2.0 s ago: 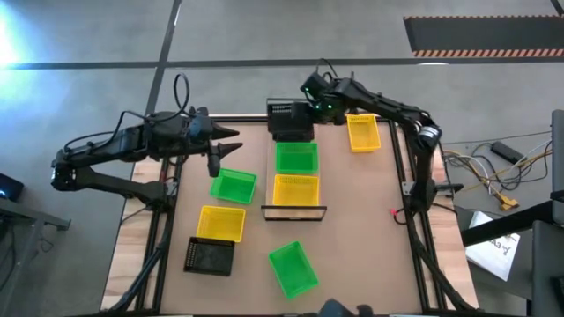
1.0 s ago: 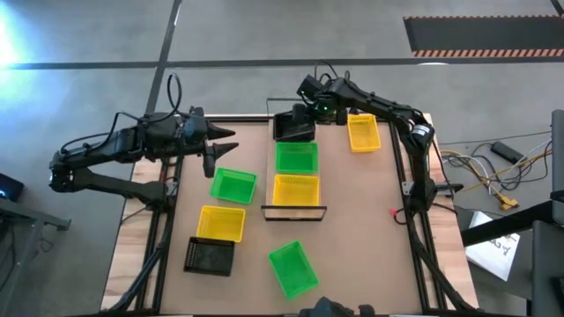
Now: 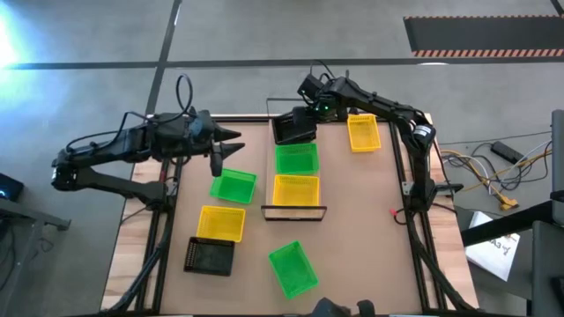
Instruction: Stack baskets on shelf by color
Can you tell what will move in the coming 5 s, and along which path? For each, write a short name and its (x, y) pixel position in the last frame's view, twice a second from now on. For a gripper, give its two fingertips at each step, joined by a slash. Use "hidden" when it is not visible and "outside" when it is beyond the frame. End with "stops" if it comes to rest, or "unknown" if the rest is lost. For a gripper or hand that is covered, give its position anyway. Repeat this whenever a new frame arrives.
robot's left gripper: (242, 135)/(245, 143) (243, 135)/(246, 143) (245, 135)/(248, 144) (245, 135)/(248, 143) (245, 134)/(248, 143) (245, 135)/(248, 143) (245, 134)/(248, 143) (245, 134)/(248, 143) (244, 137)/(247, 145) (215, 157)/(220, 163) (206, 177)/(218, 183)
robot's right gripper: (313, 121)/(314, 121) (307, 122)/(314, 122) (310, 123)/(311, 123) (309, 123)/(309, 123) (307, 124)/(310, 124) (310, 129)/(316, 130) (306, 122)/(312, 122) (313, 125)/(314, 125) (328, 129)/(328, 129) (336, 152)/(336, 152) (341, 169)/(345, 168)

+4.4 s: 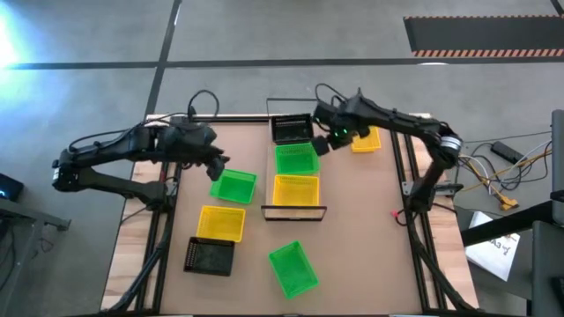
green plastic basket: (234, 186) (236, 187) (238, 187) (247, 171) (279, 137) (293, 135) (296, 140) (298, 145) (294, 151) stops
robot's left gripper: (224, 153)/(229, 158) (208, 176)/(218, 181) (215, 181)/(222, 184) (230, 163)/(230, 163) (261, 135)/(261, 135) (275, 133)/(275, 133) (275, 128)/(276, 128) (266, 120)/(276, 124) (255, 112)/(266, 117) (254, 121)/(263, 129) (255, 126)/(262, 135)
robot's right gripper: (334, 145)/(335, 145) (339, 167)/(343, 166) (343, 166)/(348, 165) (344, 163)/(348, 160) (340, 139)/(345, 137) (310, 136)/(320, 132) (310, 134)/(314, 132) (312, 140)/(312, 140) (311, 149)/(311, 149) (312, 149)/(312, 149) (316, 152)/(317, 152)

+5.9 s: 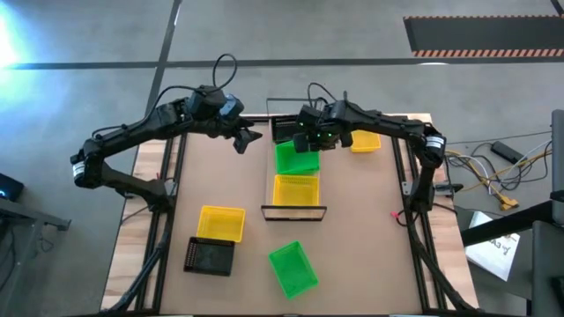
yellow plastic basket: (221, 224) (221, 224) (221, 224) (221, 224) (221, 224) (221, 224) (221, 224) (223, 221) (234, 200) (267, 175) (296, 182)
robot's left gripper: (255, 125)/(262, 134) (255, 125)/(262, 134) (254, 125)/(262, 134) (249, 132)/(257, 141) (244, 140)/(251, 149) (223, 173)/(226, 184) (219, 201)/(217, 214) (226, 208)/(226, 211) (218, 190)/(218, 190) (271, 158)/(271, 158) (294, 171)/(294, 171)
robot's right gripper: (315, 148)/(318, 148) (315, 151)/(316, 151) (315, 149)/(326, 146) (356, 153)/(363, 151) (358, 144)/(367, 141) (359, 152)/(366, 148) (349, 151)/(357, 146) (355, 132)/(362, 128) stops

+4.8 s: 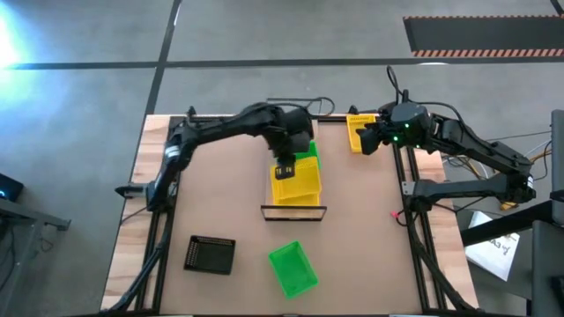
yellow plastic basket: (295, 179) (297, 184) (297, 185) (296, 188) (297, 190) stops
robot's left gripper: (293, 166)/(293, 166) (297, 169)/(297, 169) (294, 171)/(294, 176) (295, 175)/(295, 178) (296, 177)/(296, 178) (295, 175)/(295, 180) (280, 143)/(283, 154) (245, 163)/(252, 170) (251, 168)/(258, 173) (245, 178)/(252, 183) (245, 179)/(248, 187)
robot's right gripper: (357, 129)/(364, 125) (357, 129)/(364, 124) (357, 129)/(364, 124) (357, 129)/(364, 124) (357, 129)/(364, 124) (357, 129)/(364, 124) (356, 132)/(363, 127) (352, 160)/(359, 156) (351, 145)/(358, 141) (340, 158)/(346, 153) (351, 249)/(358, 248)

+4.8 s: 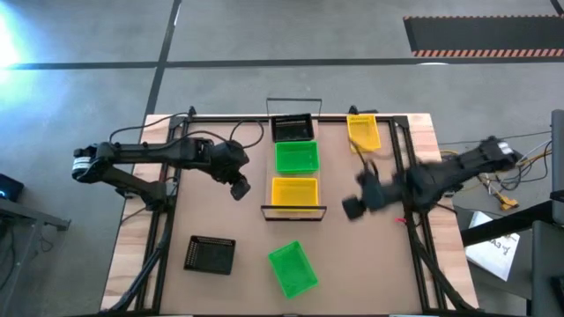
green plastic basket: (293, 269) (293, 269) (293, 269) (300, 275) (313, 240) (313, 163) (301, 150) (299, 151) (299, 152) stops
robot's left gripper: (245, 179)/(249, 187) (245, 181)/(247, 190) (234, 193)/(236, 202) (228, 191)/(230, 200) (236, 188)/(237, 197) (255, 177)/(257, 185) (260, 177)/(264, 183) (259, 176)/(263, 182) (258, 176)/(263, 181) (248, 174)/(254, 178) (247, 163)/(254, 167)
robot's right gripper: (344, 209)/(351, 206) (341, 294)/(349, 289) (304, 264)/(316, 260) (305, 263)/(308, 261) (321, 236)/(321, 236) (317, 137)/(317, 137) (296, 136)/(296, 136) (297, 139)/(297, 137) (308, 138)/(310, 132) (333, 139)/(333, 139) (318, 156)/(318, 156)

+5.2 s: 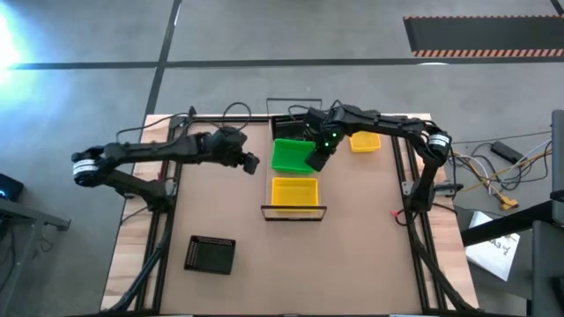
robot's left gripper: (253, 159)/(259, 162) (274, 166)/(274, 166) (275, 172)/(275, 172) (264, 159)/(264, 159) (268, 134)/(268, 134) (271, 136)/(271, 136) (274, 141)/(274, 141) (236, 164)/(236, 164) (195, 233)/(197, 234) (186, 244)/(198, 247) (197, 248)/(198, 248)
robot's right gripper: (318, 157)/(318, 157) (319, 154)/(319, 154) (320, 165)/(320, 165) (328, 141)/(328, 141) (318, 124)/(320, 124) (313, 130)/(314, 130) (320, 140)/(320, 140) (331, 134)/(335, 131) (329, 136)/(334, 133) (328, 131)/(331, 128) (327, 121)/(329, 116)

